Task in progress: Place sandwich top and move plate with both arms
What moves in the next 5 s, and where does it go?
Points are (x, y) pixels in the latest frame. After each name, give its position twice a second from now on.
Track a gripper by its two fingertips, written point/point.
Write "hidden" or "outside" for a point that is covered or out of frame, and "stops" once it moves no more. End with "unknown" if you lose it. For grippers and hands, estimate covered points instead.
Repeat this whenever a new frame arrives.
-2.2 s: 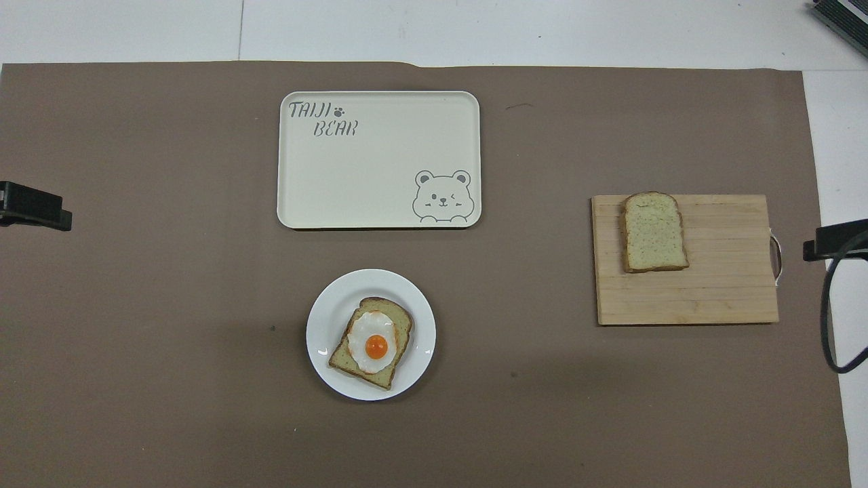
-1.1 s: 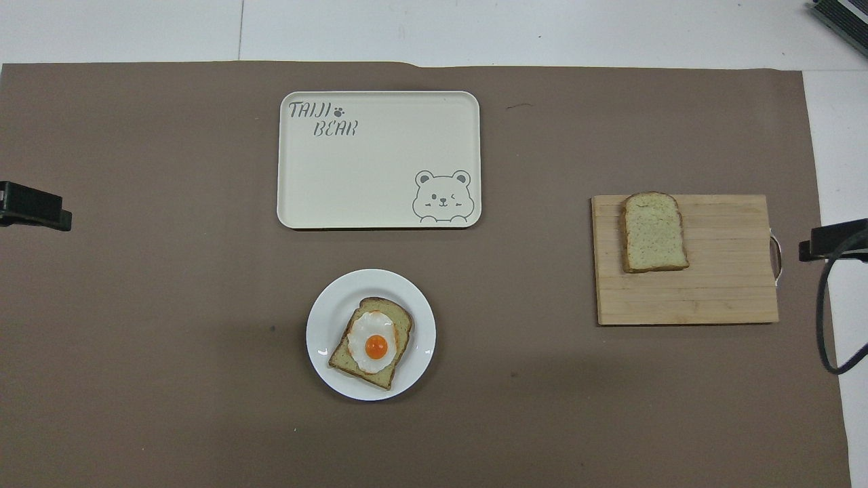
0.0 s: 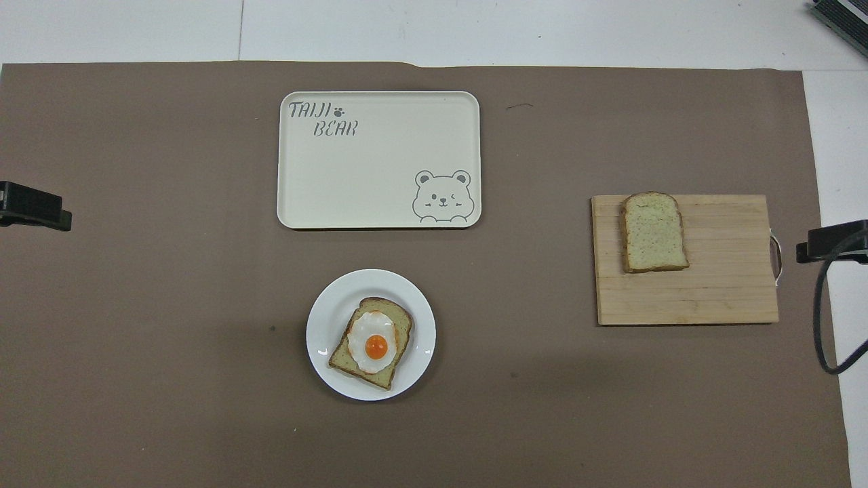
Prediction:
robot's right gripper: outside/(804, 253) outside/(804, 253) outside/(804, 253) outside/(804, 254) outside/(802, 254) outside/(801, 253) outside/(801, 253) outside/(801, 253) outside/(802, 249) outside/(801, 250) (855, 234)/(781, 227)

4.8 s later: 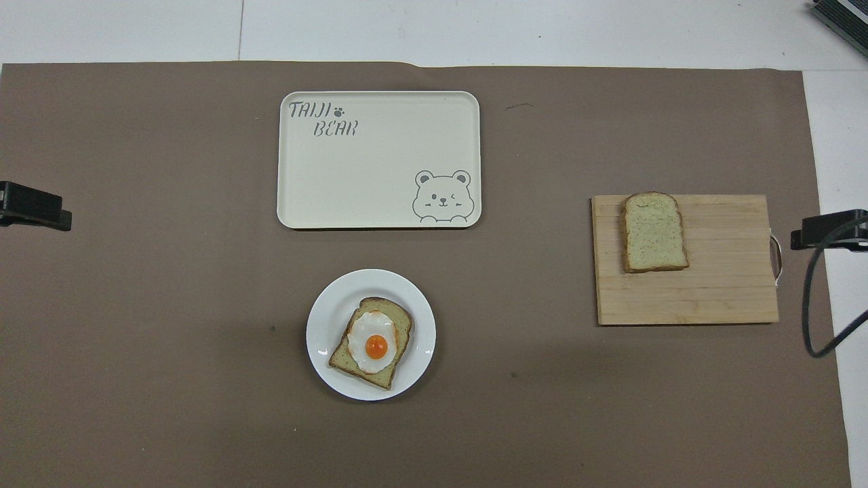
robot's left gripper: (61, 222)/outside (61, 222)/outside (79, 224)/(4, 228) (100, 246)/(36, 247) (82, 253)/(35, 254) (81, 259)/(37, 260) (86, 262)/(45, 262) (90, 265)/(51, 265) stops
robot's right gripper: outside/(797, 240) (793, 203)/(731, 202) (748, 185)/(695, 184) (731, 184)/(681, 185) (704, 191)/(660, 196) (701, 207)/(659, 213) (697, 213)/(656, 219) (685, 217)/(654, 221) (672, 217)/(659, 219) stops

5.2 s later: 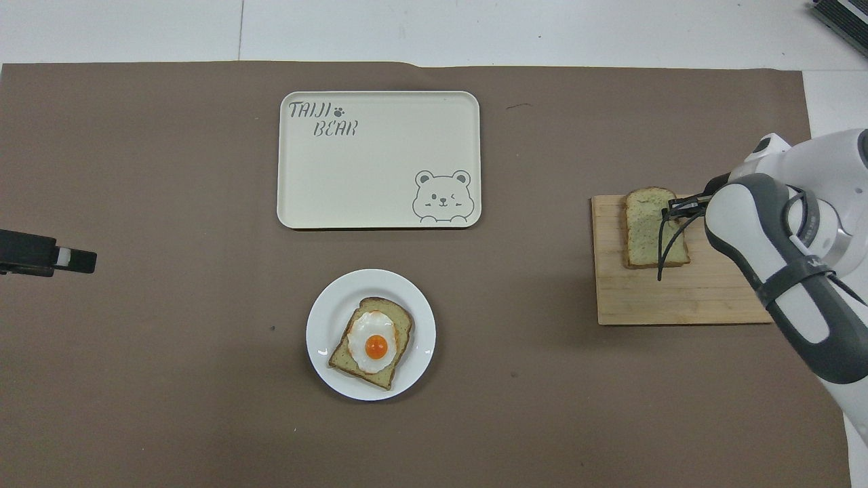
plain bread slice: (655, 228) (654, 222) (654, 232) (610, 258) (526, 274) (446, 297) (388, 326) (370, 344) (366, 341) (365, 335) (364, 333)
robot's left gripper: (89, 263)/(50, 268) (86, 263)/(48, 269) (81, 264)/(41, 271) (81, 264)/(41, 271) (83, 264)/(43, 272) (101, 264)/(61, 276) (107, 268)/(69, 282) (102, 270)/(66, 284) (110, 281)/(75, 288) (141, 282)/(106, 287) (182, 294)/(149, 298)
robot's right gripper: (670, 213)/(665, 214) (674, 207)/(668, 207) (679, 218)/(673, 219) (628, 241)/(622, 242) (550, 260)/(544, 260) (468, 278)/(461, 278) (403, 317)/(396, 317) (396, 327)/(389, 328) (386, 326)/(379, 327) (390, 317)/(384, 317) (402, 316)/(377, 314)

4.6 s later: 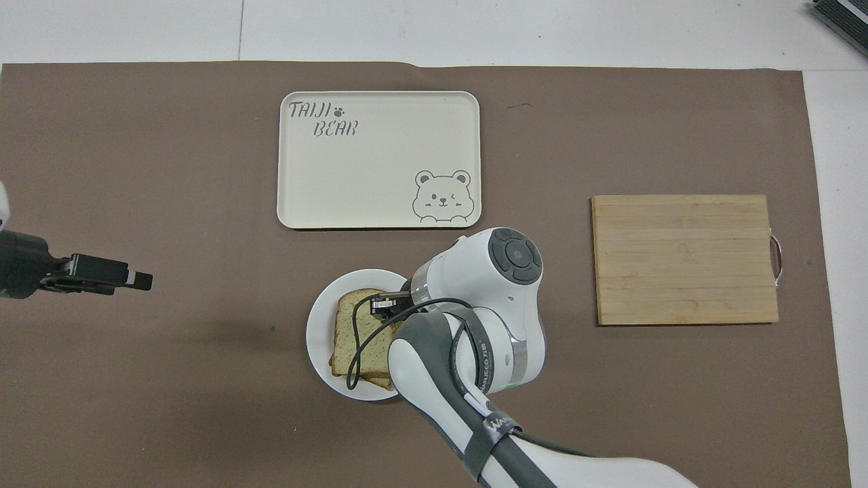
plain bread slice: (365, 333) (364, 333) (364, 332) (364, 332) (364, 332) (364, 332) (364, 332) (368, 333) (363, 332) (358, 330) (353, 291)
round white plate: (372, 335) (372, 335) (372, 335) (372, 335) (372, 335) (372, 335) (372, 335) (374, 335) (374, 335) (372, 332) (367, 293)
bread slice with fried egg: (372, 343) (372, 343) (372, 343) (372, 343) (372, 343) (372, 343) (372, 343) (375, 343) (377, 344) (375, 342) (370, 303)
robot's left gripper: (149, 283)/(114, 289) (195, 295)/(163, 298) (256, 298)/(228, 299) (277, 305)/(256, 304) (292, 312)/(277, 313) (304, 324)/(293, 325) (318, 334)/(310, 334) (322, 336)/(320, 336) (321, 336)/(320, 336) (318, 335)/(318, 335) (312, 300)/(311, 301)
robot's right gripper: (391, 318)/(385, 318) (413, 309)/(380, 306) (502, 243)/(452, 240) (591, 225)/(536, 223) (673, 237)/(613, 235) (746, 252)/(684, 244) (788, 273)/(726, 259) (834, 250)/(767, 236) outside/(806, 227) outside/(846, 253) outside/(827, 260)

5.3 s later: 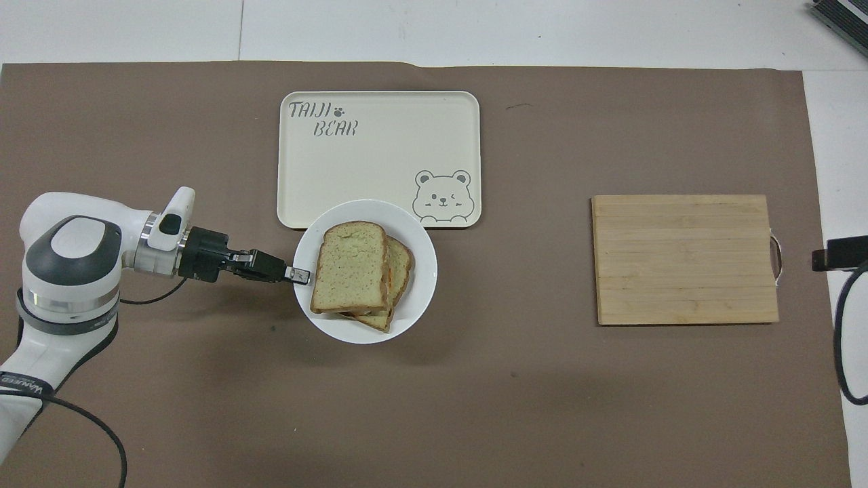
plain bread slice: (350, 268) (345, 218) (347, 183) (353, 172) (362, 170) (360, 160) stops
round white plate: (365, 271) (358, 222) (360, 187) (365, 176) (374, 174) (371, 163) stops
bread slice with fried egg: (368, 281) (361, 230) (362, 195) (368, 184) (376, 182) (373, 171) stops
robot's left gripper: (305, 276)/(305, 276) (298, 229)/(297, 229) (301, 190)/(301, 191) (310, 187)/(309, 188) (321, 179)/(321, 180) (320, 172)/(319, 172) (321, 167)/(317, 173) (307, 151)/(293, 165) (271, 144)/(242, 157) (233, 159)/(190, 167) (176, 185)/(120, 191)

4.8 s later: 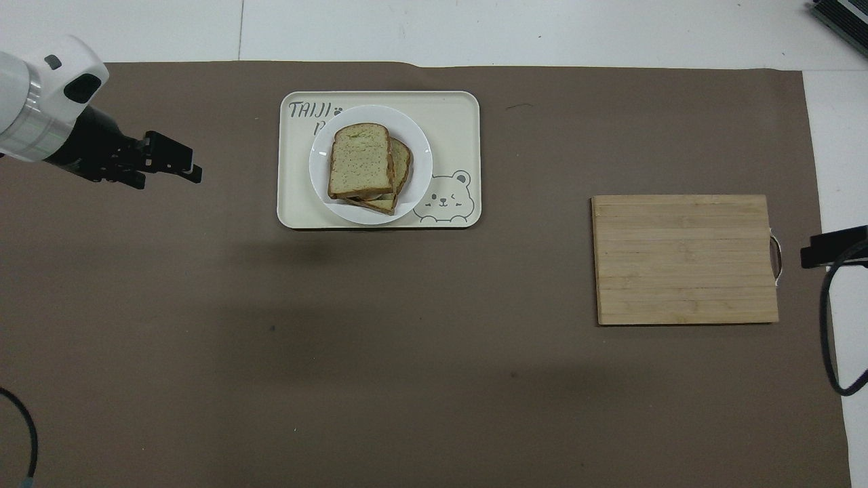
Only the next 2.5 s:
robot's left gripper: (195, 176)/(143, 183) (155, 193)/(94, 198) (133, 204)/(64, 205) (128, 220)/(56, 219) (123, 237)/(49, 235) (120, 237)/(46, 236)

